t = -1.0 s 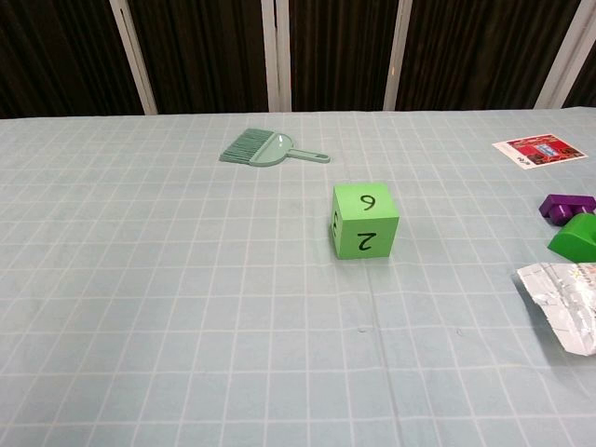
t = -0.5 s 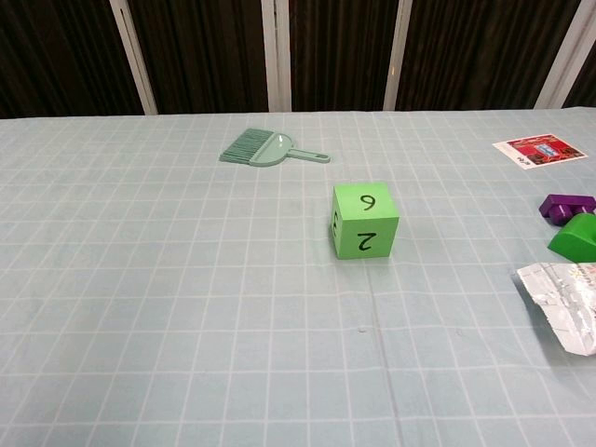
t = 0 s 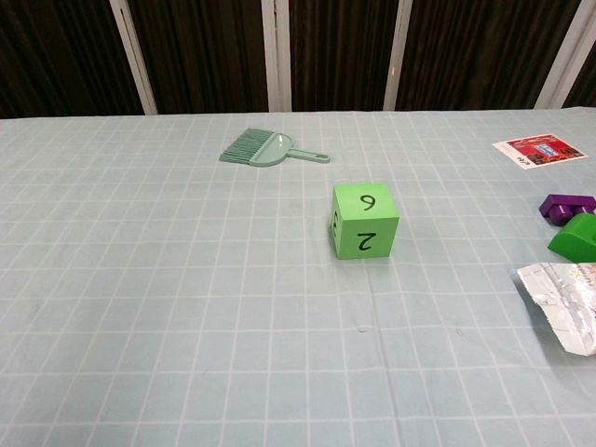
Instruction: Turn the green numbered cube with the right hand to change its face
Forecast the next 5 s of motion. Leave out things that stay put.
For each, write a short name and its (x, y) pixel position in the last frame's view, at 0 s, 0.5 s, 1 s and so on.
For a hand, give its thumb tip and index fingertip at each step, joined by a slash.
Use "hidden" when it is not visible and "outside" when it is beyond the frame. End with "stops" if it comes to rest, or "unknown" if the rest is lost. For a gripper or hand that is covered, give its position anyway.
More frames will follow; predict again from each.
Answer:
green numbered cube: (363, 221) (363, 221) (363, 221) (363, 221) (362, 220) (360, 219) (360, 219) (349, 211) (346, 217) (327, 231) (326, 240)
five-fingered robot hand: outside (594, 156)/(551, 142) (528, 173)/(486, 164) (473, 180)/(441, 177) (444, 188)/(417, 187) (413, 201)/(388, 200) (407, 189)/(384, 189) (386, 186)/(364, 181) (372, 189)/(351, 181) (330, 199)/(307, 198) (313, 212)/(289, 217)

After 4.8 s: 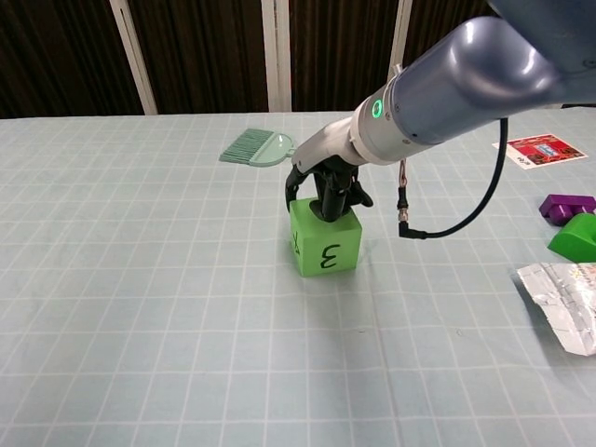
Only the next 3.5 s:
green numbered cube: (324, 235) (329, 248) (353, 257) (365, 266) stops
five-fingered robot hand: (313, 205)/(290, 210) (312, 222)/(288, 229) (337, 231)/(315, 243) (349, 254)/(329, 270) (341, 229)/(311, 240) (348, 170)/(304, 156) outside outside

